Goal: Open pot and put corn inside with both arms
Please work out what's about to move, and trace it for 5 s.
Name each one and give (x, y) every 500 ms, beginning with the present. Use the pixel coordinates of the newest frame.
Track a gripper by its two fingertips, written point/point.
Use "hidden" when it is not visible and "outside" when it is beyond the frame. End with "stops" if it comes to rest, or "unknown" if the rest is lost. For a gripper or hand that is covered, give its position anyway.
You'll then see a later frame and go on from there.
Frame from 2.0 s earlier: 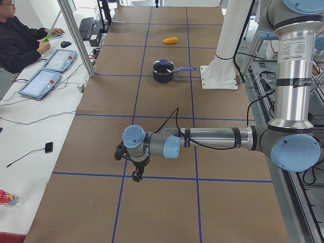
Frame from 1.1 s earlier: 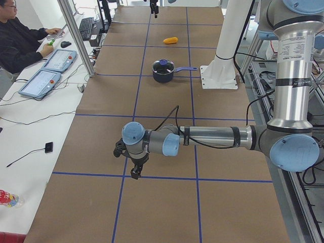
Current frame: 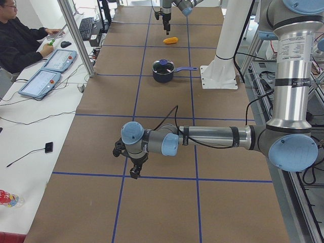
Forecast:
yellow corn cob: (171, 41) (171, 41) (171, 41) (171, 41) (171, 41) (171, 41) (170, 41) (169, 39) (166, 38) (164, 37) hidden
robot's left gripper: (138, 175)/(146, 159) (138, 175)/(146, 159) (139, 176)/(146, 160) (139, 177)/(146, 160) (139, 177)/(146, 161) (138, 175)/(145, 159) (130, 157)/(136, 142) (130, 140)/(135, 125) (133, 113)/(135, 100) (145, 85)/(146, 74) (153, 74)/(154, 64)
robot's right gripper: (168, 35)/(165, 31) (170, 37)/(167, 33) (173, 40)/(169, 36) (174, 43)/(171, 38) (175, 44)/(172, 39) (175, 44)/(172, 40) (174, 43)/(172, 40) (173, 42)/(171, 39) (171, 40)/(170, 38) (169, 40)/(167, 38) (164, 39)/(163, 37)

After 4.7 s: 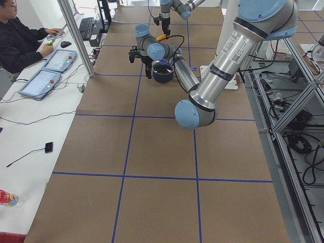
yellow corn cob: (163, 37) hidden hidden hidden hidden hidden (154, 36) hidden hidden hidden hidden
robot's left gripper: (150, 79)/(151, 69) (155, 70)/(156, 60) (159, 63)/(161, 55) (160, 63)/(162, 55) (159, 65)/(162, 57) (160, 66)/(163, 59) (162, 67)/(164, 60) (163, 67)/(165, 61) (163, 66)/(165, 61) (164, 65)/(166, 60) (160, 66)/(162, 60)
robot's right gripper: (167, 40)/(166, 38) (162, 38)/(160, 36) (160, 38)/(159, 36) (160, 38)/(159, 36) (160, 38)/(159, 36) (160, 38)/(159, 36) (160, 38)/(159, 36) (160, 38)/(159, 36) (160, 38)/(159, 36) (160, 39)/(158, 37) (161, 44)/(158, 42)

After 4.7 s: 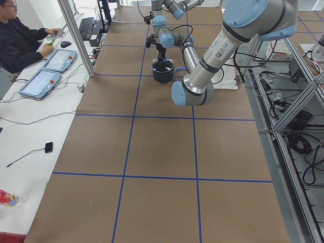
glass lid with blue knob: (163, 64) (159, 69) (155, 75) (152, 82) (151, 97) (150, 110) (150, 119) (150, 128) stops
robot's left gripper: (162, 65)/(164, 59) (157, 68)/(160, 63) (153, 75)/(156, 69) (150, 81)/(154, 75) (149, 96)/(152, 90) (150, 112)/(153, 105) (150, 122)/(154, 115) (149, 128)/(153, 121) (148, 129)/(153, 121) (145, 128)/(152, 117) (135, 131)/(141, 119)
robot's right gripper: (160, 41)/(158, 39) (162, 47)/(159, 46) (165, 56)/(162, 55) (168, 61)/(163, 59) (166, 59)/(158, 55) (162, 56)/(154, 53) (159, 54)/(152, 51) (159, 54)/(152, 50) (159, 54)/(152, 50) (158, 53)/(151, 49) (151, 44)/(145, 40)

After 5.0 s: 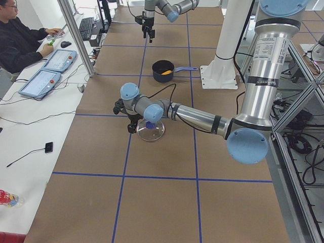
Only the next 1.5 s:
robot's left gripper: (135, 132)/(141, 119) (131, 147)/(138, 133) (130, 157)/(138, 142) (131, 161)/(138, 146)
robot's right gripper: (151, 43)/(145, 39) (145, 30)/(141, 25) (149, 19)/(147, 14) (157, 11)/(157, 6)

